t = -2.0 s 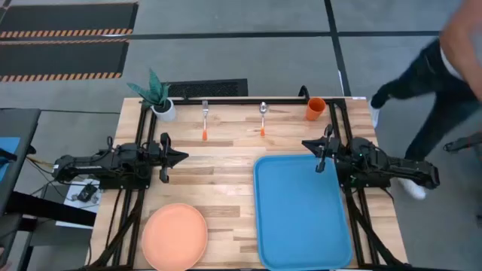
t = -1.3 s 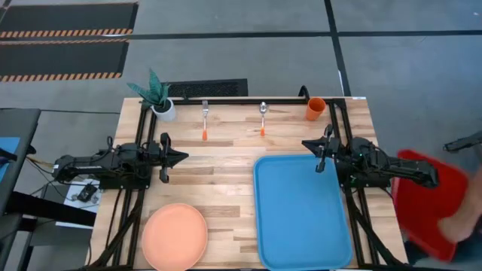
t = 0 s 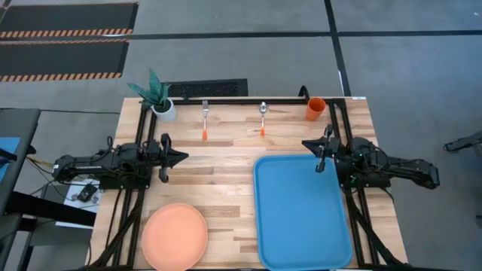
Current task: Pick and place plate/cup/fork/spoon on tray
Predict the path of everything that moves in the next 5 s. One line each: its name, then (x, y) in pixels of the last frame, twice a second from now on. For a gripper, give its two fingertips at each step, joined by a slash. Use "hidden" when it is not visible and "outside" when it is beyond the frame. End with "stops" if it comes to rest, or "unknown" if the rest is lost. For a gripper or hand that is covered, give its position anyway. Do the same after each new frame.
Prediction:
robot's left gripper: (189, 156)/(189, 156) (188, 153)/(188, 153) (191, 156)/(191, 156) (210, 157)/(210, 157) (233, 161)/(233, 161) (244, 164)/(244, 164) (245, 169)/(245, 169) (250, 168)/(250, 168) (256, 176)/(256, 176) (258, 179)/(257, 181) (259, 177)/(258, 183)

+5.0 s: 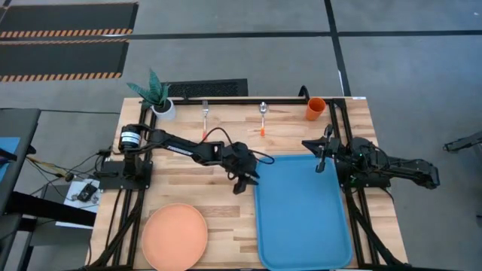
blue tray: (301, 212) (300, 211) (300, 210) (299, 209) (299, 209) (299, 209) (296, 209) (280, 212) (274, 211) (271, 203) (268, 193)
robot's left gripper: (259, 177)/(258, 183) (265, 161)/(266, 169) (266, 156)/(268, 164) (260, 147)/(262, 155) (257, 153)/(258, 160) (257, 155)/(258, 161) (259, 156)/(260, 163) (259, 156)/(259, 159) (259, 151)/(259, 153) (259, 140)/(259, 141) (251, 133)/(252, 134)

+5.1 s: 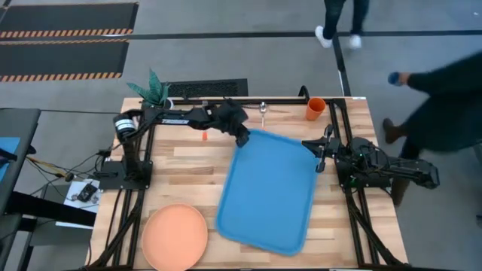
blue tray: (267, 191) (261, 174) (248, 169) (244, 170) (244, 170) (244, 170) (244, 170) (244, 170) (244, 169) (251, 183) (254, 181)
robot's left gripper: (248, 130)/(249, 131) (223, 123)/(224, 124) (199, 128)/(200, 129) (196, 129)/(197, 130) (196, 129)/(197, 129) (196, 128)/(197, 129) (196, 128)/(197, 128) (196, 128)/(196, 128) (196, 129)/(197, 130) (193, 130)/(197, 134) (194, 131)/(198, 136)
robot's right gripper: (302, 143)/(302, 141) (302, 144)/(302, 141) (302, 144)/(302, 142) (305, 140)/(306, 138) (298, 150)/(298, 149) (292, 167)/(295, 162) (289, 172)/(292, 168) (281, 178)/(286, 174) (285, 173)/(286, 172) (288, 163)/(289, 162) (286, 150)/(286, 148)

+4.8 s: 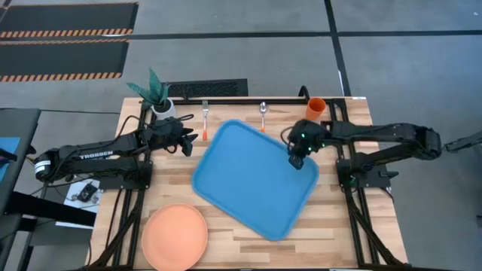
robot's left gripper: (194, 130)/(197, 135) (194, 131)/(198, 136) (196, 135)/(199, 138) (198, 137)/(199, 139) (198, 138)/(199, 139) (199, 140)/(199, 141) (202, 153)/(202, 155) (202, 147)/(203, 149) stops
robot's right gripper: (290, 152)/(290, 151) (279, 147)/(279, 146) (269, 144)/(269, 142) (267, 146)/(267, 143) (267, 149)/(267, 145) (265, 145)/(265, 138) (283, 149)/(283, 148) (289, 161)/(289, 161) (290, 165)/(290, 164) (291, 173)/(291, 172) (293, 184)/(294, 183)

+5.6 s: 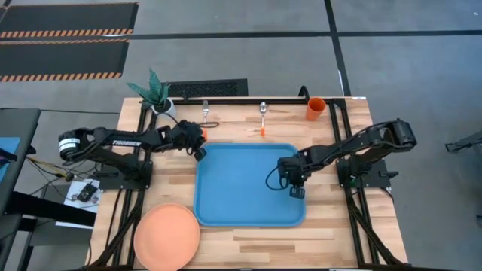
fork with orange handle: (205, 120) (205, 120) (205, 120) (204, 120) (203, 121) (203, 120) (211, 134) (216, 156) (210, 175) (207, 185) (207, 184)
robot's left gripper: (205, 138)/(206, 140) (202, 125)/(204, 127) (205, 116)/(209, 120) (201, 117)/(206, 119) (202, 118)/(205, 120) (204, 119)/(204, 119) (213, 120)/(213, 120) (221, 155)/(221, 155) (211, 183)/(211, 183) (209, 173)/(209, 173) (210, 175)/(210, 175)
robot's right gripper: (291, 184)/(291, 183) (269, 157)/(269, 157) (264, 144)/(264, 144) (269, 143)/(269, 142) (269, 143)/(269, 143) (269, 144)/(269, 144) (271, 148)/(271, 148) stops

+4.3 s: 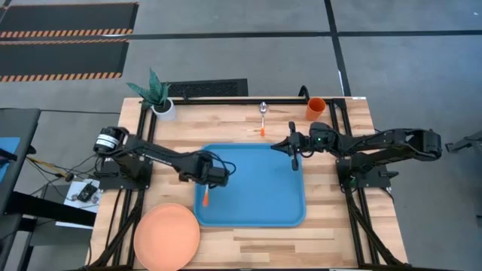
robot's left gripper: (208, 177)/(208, 177) (209, 173)/(209, 173) (207, 176)/(207, 176) (206, 176)/(206, 176) (205, 176)/(205, 176) (207, 176)/(207, 176) (205, 175)/(207, 175) (205, 174)/(206, 174) (203, 172)/(204, 172) (217, 160)/(217, 160) (230, 151)/(230, 151)
robot's right gripper: (271, 148)/(271, 147) (270, 149)/(270, 148) (270, 150)/(270, 150) (270, 150)/(270, 150) (270, 150)/(270, 150) (270, 150)/(270, 150) (270, 150)/(270, 150) (270, 151)/(270, 150) (271, 151)/(271, 151) (270, 157)/(270, 157) (266, 147)/(266, 147)

